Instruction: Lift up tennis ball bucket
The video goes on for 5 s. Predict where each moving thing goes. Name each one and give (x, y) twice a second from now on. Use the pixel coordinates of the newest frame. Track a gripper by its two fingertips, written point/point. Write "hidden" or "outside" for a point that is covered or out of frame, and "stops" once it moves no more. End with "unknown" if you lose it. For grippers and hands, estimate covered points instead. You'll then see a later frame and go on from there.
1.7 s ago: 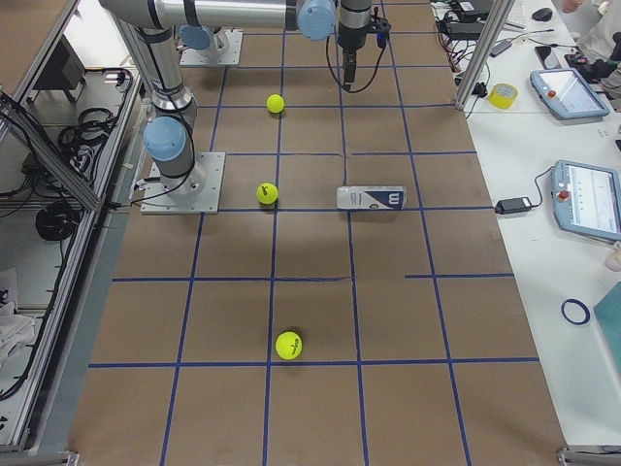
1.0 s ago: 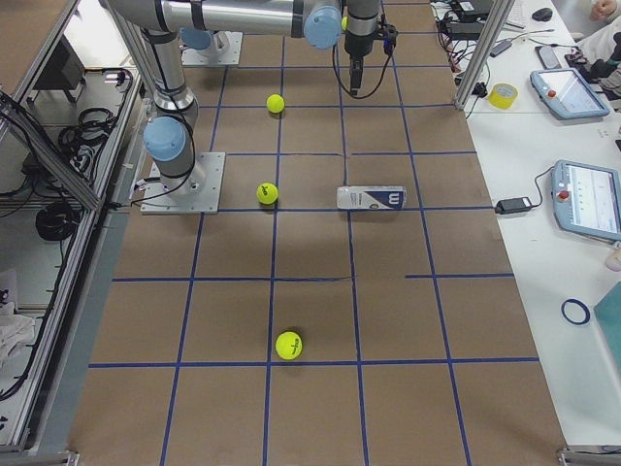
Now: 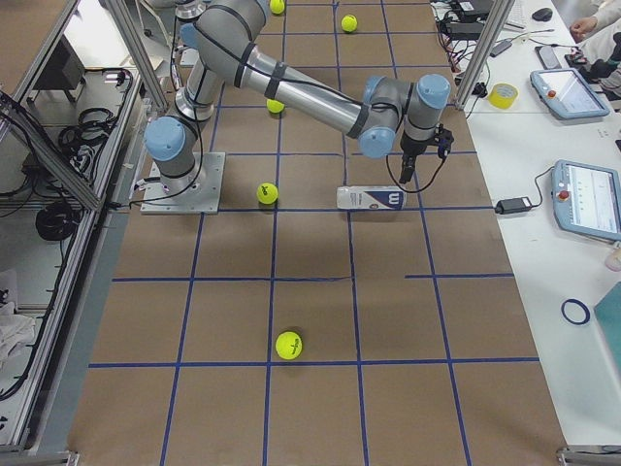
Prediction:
white and blue tennis ball can: (371, 198) (371, 198) (371, 196) (371, 191) (372, 185) (366, 163) (360, 139) (353, 114) (347, 96) stops
left gripper: (404, 184)/(403, 175) (403, 199)/(401, 188) (403, 207)/(401, 195) (403, 201)/(402, 191) (404, 195)/(403, 186) (395, 166)/(392, 158) (385, 133)/(380, 125) (375, 99)/(367, 92) (360, 75)/(351, 71) (354, 73)/(343, 71) (352, 77)/(341, 76)

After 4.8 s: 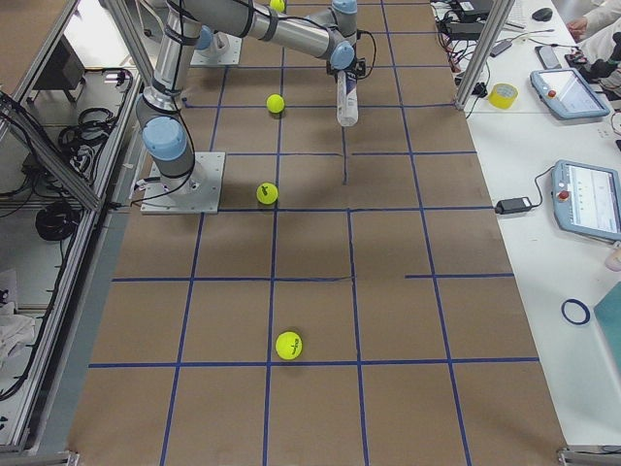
left gripper: (352, 77)/(341, 76) (353, 78)/(341, 77) (353, 80)/(341, 79) (354, 79)/(341, 79) (358, 73)/(344, 71) (365, 72)/(352, 68) (370, 74)/(360, 68) (366, 78)/(358, 72) (362, 82)/(356, 75) (357, 86)/(353, 79) (343, 90)/(342, 83)

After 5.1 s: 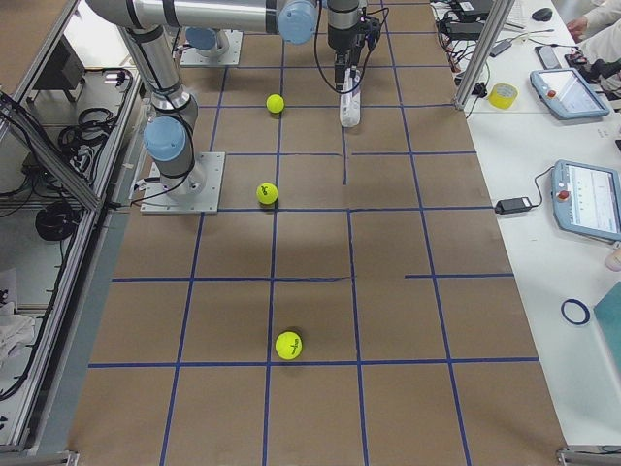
white and blue tennis ball can: (350, 98) (358, 83) (365, 68) (372, 56) (376, 57) (381, 58) stops
left gripper: (340, 91)/(340, 84) (337, 94)/(337, 87) (334, 96)/(334, 89) (332, 98)/(332, 91) (331, 98)/(331, 91) (331, 98)/(331, 91) (331, 98)/(331, 91) (331, 98)/(331, 91) (329, 93)/(329, 86) (327, 87)/(327, 81) (326, 83)/(325, 77)
right gripper: (353, 78)/(353, 69) (359, 63)/(359, 55) (365, 49)/(365, 40) (370, 39)/(370, 30) (373, 42)/(373, 33) (375, 46)/(375, 35) (375, 40)/(374, 30) (371, 23)/(370, 14) outside outside outside

